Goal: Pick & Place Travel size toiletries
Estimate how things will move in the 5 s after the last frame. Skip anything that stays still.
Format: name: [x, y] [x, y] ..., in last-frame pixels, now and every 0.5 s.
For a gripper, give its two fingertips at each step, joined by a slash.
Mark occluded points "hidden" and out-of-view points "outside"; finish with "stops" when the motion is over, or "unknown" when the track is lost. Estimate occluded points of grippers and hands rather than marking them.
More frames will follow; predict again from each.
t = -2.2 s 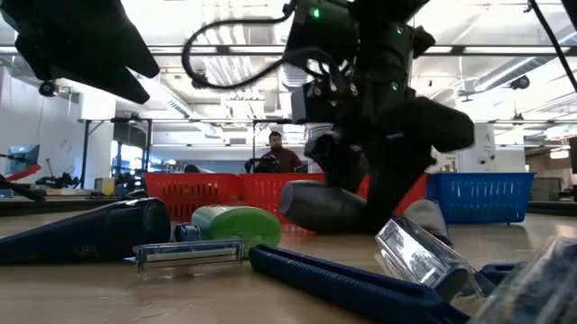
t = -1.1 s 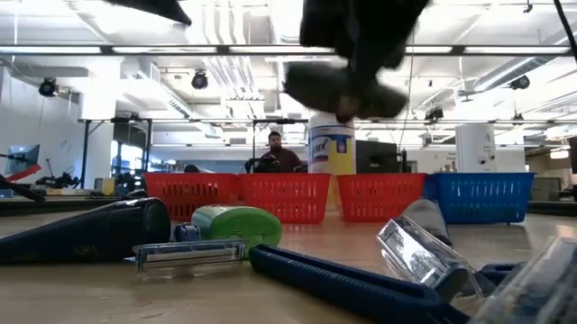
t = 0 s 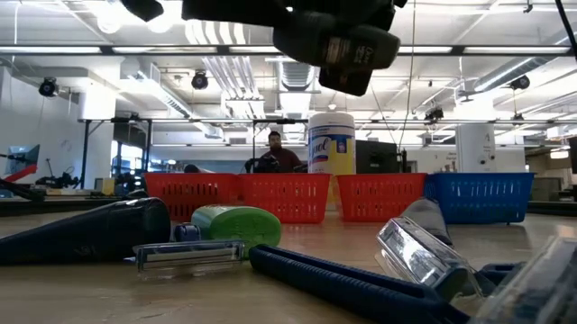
dark grey Dove bottle: [336, 40] [336, 29] [336, 18] [316, 28] [246, 58] [203, 99] [198, 143] [206, 158] [209, 162] [204, 163] [191, 165]
red plastic basket: [195, 196] [195, 196] [195, 196] [195, 196] [195, 196] [195, 196] [195, 196] [194, 196] [191, 196] [186, 196] [168, 197]
robot's left gripper: [306, 6]/[295, 22] [321, 3]/[316, 19] [330, 8]/[328, 22] [312, 30]/[309, 42] [244, 58]/[253, 66] [172, 108]/[197, 97] [192, 156]/[217, 150] [200, 172]/[224, 165] [197, 178]/[221, 174] [193, 172]/[221, 167] [173, 169]/[201, 164]
robot's right gripper: [346, 31]/[338, 69] [351, 22]/[342, 63] [346, 2]/[335, 45] [342, 18]/[331, 63] [329, 27]/[328, 56] [344, 31]/[357, 50] [351, 50]/[363, 66] [350, 53]/[365, 69] [351, 54]/[365, 68] [353, 55]/[368, 71] [356, 57]/[369, 71]

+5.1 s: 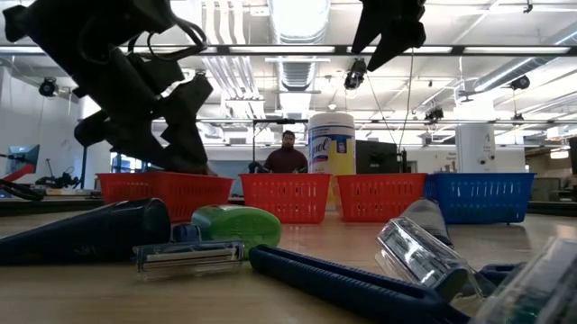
small grey tube: [426, 223] [426, 223] [426, 223] [426, 223] [426, 223] [422, 223] [386, 178] [344, 121] [357, 148] [368, 178] [379, 208]
robot's left gripper: [171, 170]/[202, 164] [136, 165]/[172, 165] [153, 119]/[177, 105] [152, 132]/[117, 111] [155, 118]/[140, 76] [162, 113]/[159, 69] [166, 111]/[166, 70] [183, 100]/[195, 70] [172, 109]/[195, 104] [190, 114]/[203, 121] [184, 122]/[180, 128]
robot's right gripper: [356, 57]/[370, 71] [358, 58]/[371, 72] [371, 46]/[374, 72] [509, 107]/[443, 122] [473, 204]/[403, 195] [450, 232]/[402, 225] [447, 208]/[424, 207] [343, 125]/[349, 135] [386, 139]/[396, 145] [369, 151]/[383, 160] [357, 169]/[380, 180]

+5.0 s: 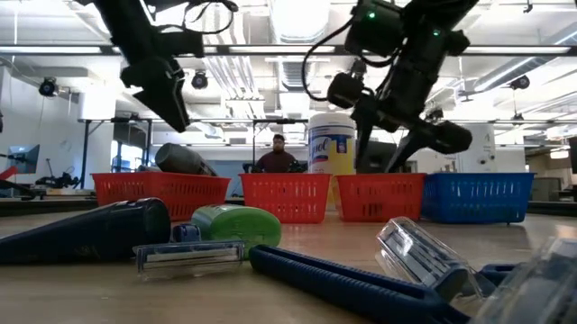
dark blue tube: [86, 234] [86, 234] [86, 234] [86, 234] [85, 212] [138, 127] [249, 47] [293, 55] [304, 57] [307, 58] [313, 66]
robot's left gripper: [184, 122]/[180, 128] [167, 122]/[145, 94] [126, 138]/[44, 112] [147, 212]/[53, 217] [143, 246]/[102, 256] [200, 97]/[191, 83] [276, 48]/[277, 40] [313, 57]/[315, 51] [321, 59]/[323, 53] stops
robot's right gripper: [357, 169]/[380, 180] [363, 125]/[394, 137] [419, 103]/[434, 116] [442, 92]/[454, 109] [464, 91]/[473, 105] [463, 54]/[480, 75] outside/[360, 43] [317, 14]/[344, 61] [318, 25]/[342, 63] [321, 36]/[339, 65] [324, 44]/[333, 60]

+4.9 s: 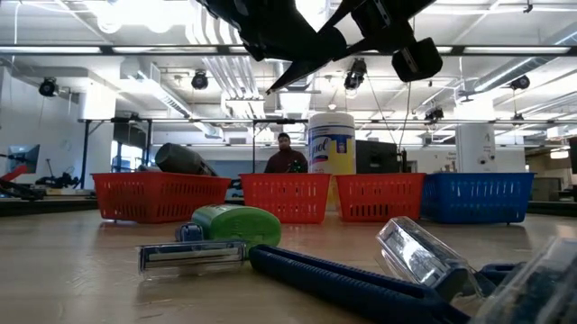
dark blue tube: [308, 59] [333, 96] [357, 134] [378, 171] [382, 198] stops
green deodorant stick: [235, 229] [235, 229] [235, 229] [235, 229] [235, 229] [237, 229] [240, 229] [232, 228] [248, 177] [277, 98] [304, 38]
blue disposable razor: [191, 249] [191, 249] [191, 249] [191, 249] [191, 249] [192, 250] [178, 251] [90, 249] [72, 248] stops
robot's left gripper: [324, 59]/[326, 53] [319, 64]/[324, 57] [270, 99]/[279, 96] [237, 125]/[244, 122] [219, 147]/[206, 139] [261, 148]/[205, 147] [260, 216]/[198, 217] [233, 234]/[187, 233] [243, 213]/[218, 215] [283, 68]/[280, 61] [307, 51]/[307, 43]
robot's right gripper: [323, 44]/[333, 60] [332, 63]/[342, 77] [379, 103]/[389, 109] [388, 135]/[397, 130] [389, 151]/[397, 140] [394, 109]/[406, 101] [397, 90]/[412, 90] [400, 98]/[413, 97] [424, 90]/[446, 112] [335, 29]/[362, 74] [318, 13]/[343, 60]

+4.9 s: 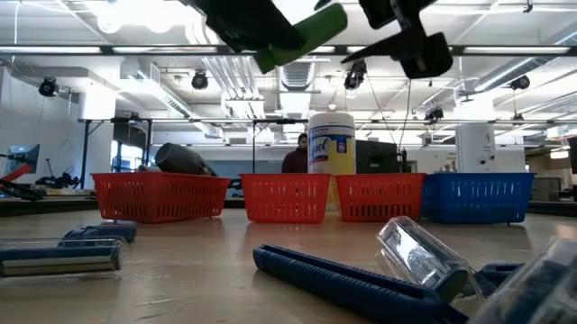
green deodorant stick: [301, 38] [314, 37] [343, 68] [443, 119] [478, 184] [474, 193] stops
blue disposable razor: [72, 248] [72, 248] [72, 248] [72, 248] [72, 248] [72, 248] [117, 247] [188, 165] hidden hidden hidden
robot's left gripper: [300, 53]/[300, 44] [311, 51]/[313, 43] [307, 55]/[311, 42] [229, 126]/[214, 110] [180, 152]/[104, 150] [148, 229]/[50, 238] [118, 247]/[97, 249] [268, 84]/[266, 80] [303, 21]/[303, 16] [273, 148]/[276, 145] [272, 158]/[284, 149]
robot's right gripper: [318, 13]/[343, 60] [324, 21]/[341, 53] [350, 54]/[357, 64] [458, 110]/[467, 113] [448, 141]/[474, 140] [435, 115]/[465, 118] [443, 109]/[468, 113] [420, 70]/[439, 89] [368, 29]/[381, 57] [390, 65]/[409, 86] [393, 68]/[411, 87]

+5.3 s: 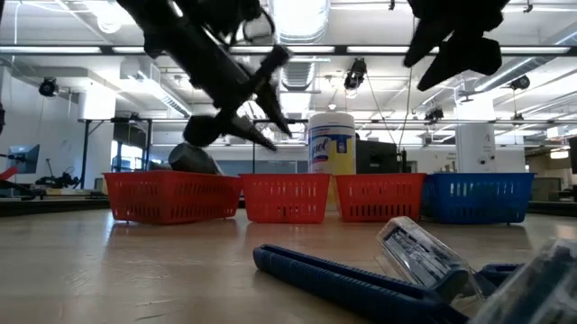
blue disposable razor: [469, 268] [469, 268] [469, 268] [465, 267] [375, 157] [284, 47] [245, 2] [243, 2] [236, 8] [252, 59] [272, 107]
robot's left gripper: [275, 148]/[289, 135] [279, 66]/[281, 51] [246, 77]/[247, 63] [219, 67]/[212, 49] [154, 4]/outside outside outside/[233, 18] [252, 0]/[244, 14] outside/[249, 1] [253, 62]/[249, 67] [291, 102]/[294, 98]
robot's right gripper: [407, 70]/[419, 89] [528, 129]/[475, 144] outside outside [483, 79]/[483, 80] outside outside outside outside outside outside/[431, 3]

